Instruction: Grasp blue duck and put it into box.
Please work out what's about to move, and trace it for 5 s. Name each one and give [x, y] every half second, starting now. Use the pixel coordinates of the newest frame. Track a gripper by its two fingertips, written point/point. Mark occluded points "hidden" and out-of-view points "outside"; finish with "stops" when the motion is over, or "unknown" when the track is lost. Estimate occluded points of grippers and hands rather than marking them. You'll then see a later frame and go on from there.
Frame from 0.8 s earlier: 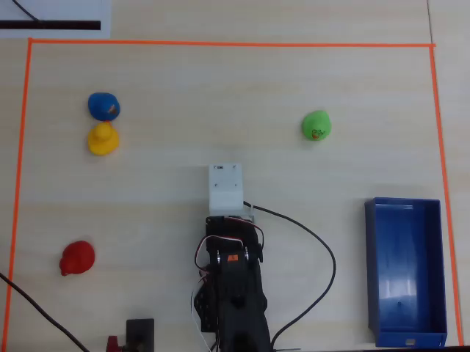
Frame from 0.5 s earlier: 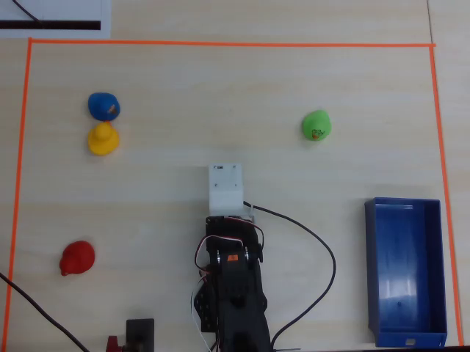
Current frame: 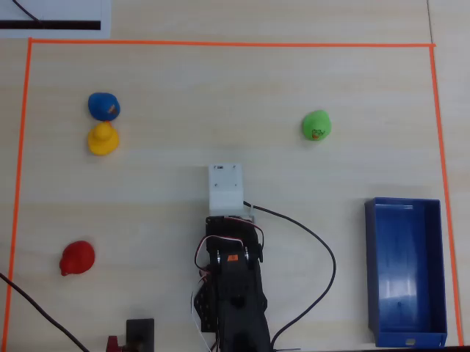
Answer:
blue rubber duck: [104, 106] [104, 106] [104, 106] [104, 106] [104, 106] [104, 106] [104, 106] [105, 105] [134, 89] [231, 98] [355, 142]
gripper: [227, 219]/[227, 219] [227, 219]/[227, 219] [227, 219]/[227, 219] [227, 220]/[227, 220] [182, 168]/[155, 174] [122, 105]/[87, 116] [112, 97]/[79, 110] [116, 100]/[84, 112] [125, 95]/[119, 98] [232, 89]/[226, 88] [356, 145]/[352, 142]

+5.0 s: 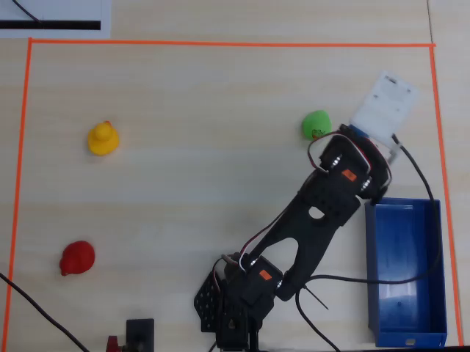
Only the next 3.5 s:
blue rubber duck: [355, 142] hidden [413, 246] [416, 271] stops
gripper: [356, 145]/[352, 142] [411, 227]/[407, 223] [413, 244]/[410, 241] [418, 238]/[401, 218] [294, 96]/[294, 96] [225, 218]/[225, 218] stops

